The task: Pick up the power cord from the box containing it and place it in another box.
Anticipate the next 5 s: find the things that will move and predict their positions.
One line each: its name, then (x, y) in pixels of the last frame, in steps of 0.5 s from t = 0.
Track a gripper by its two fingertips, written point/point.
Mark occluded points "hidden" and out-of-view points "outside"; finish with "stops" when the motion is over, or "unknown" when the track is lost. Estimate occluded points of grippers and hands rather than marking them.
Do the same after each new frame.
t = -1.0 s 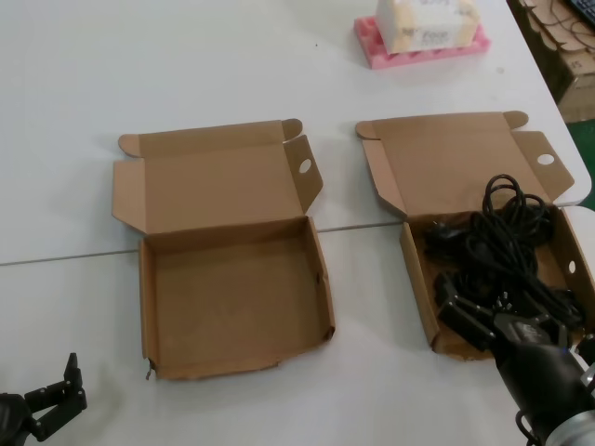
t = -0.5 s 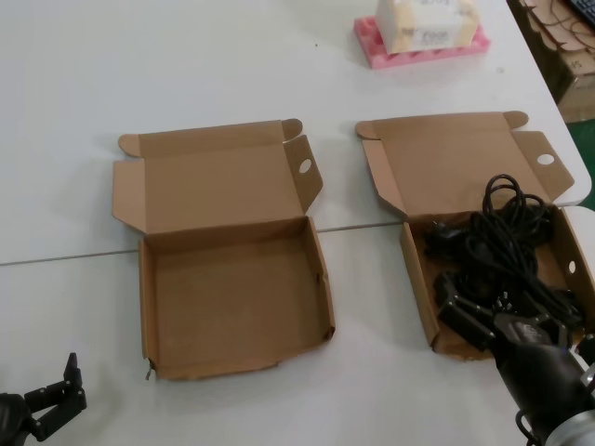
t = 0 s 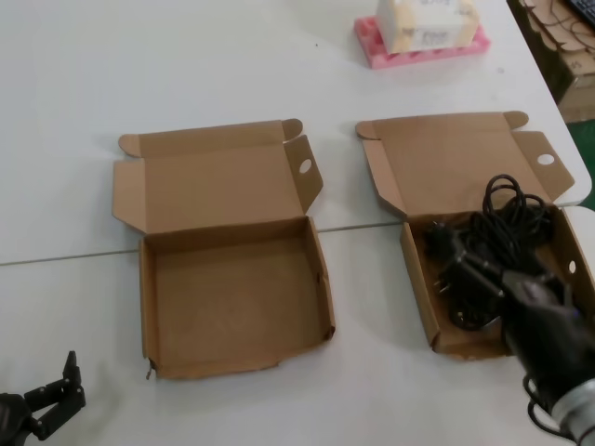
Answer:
bundled black power cord: (517, 266) (517, 266) (517, 266) (517, 266) (517, 264) (523, 257) (519, 230) (433, 167) (249, 256) (242, 275) (236, 293)
robot's left gripper: outside/(102, 336) (8, 333)/(95, 331) (30, 326)/(79, 325) (44, 323)/(66, 322) (51, 322)/(60, 322) stops
robot's right gripper: (453, 235)/(530, 253) (468, 237)/(546, 243) (474, 243)/(546, 243) (476, 243)/(534, 242) (485, 236)/(514, 235) (508, 228)/(519, 228) (507, 180)/(518, 179) (413, 113)/(423, 111) (230, 213)/(240, 210) (225, 249)/(235, 245) (246, 215)/(268, 206)

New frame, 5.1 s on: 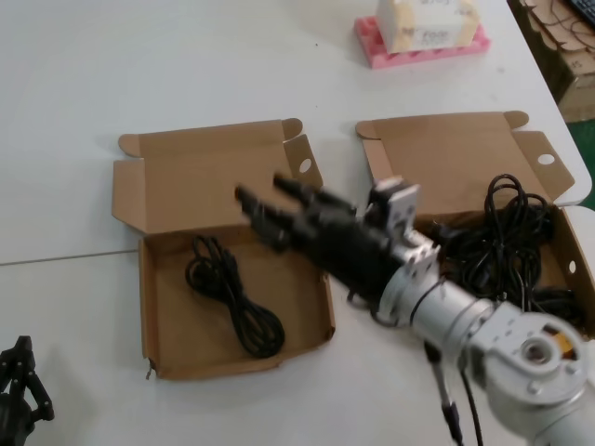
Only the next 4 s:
robot's left gripper: (51, 322)/(60, 322) (48, 322)/(63, 322) (34, 325)/(75, 324) (16, 330)/(89, 328) outside/(100, 335) stops
robot's right gripper: (249, 187)/(276, 177) (281, 88)/(336, 80) (311, 134)/(386, 128) (348, 176)/(427, 175) (384, 215)/(461, 220) (419, 254)/(496, 266) (442, 281)/(520, 296) stops

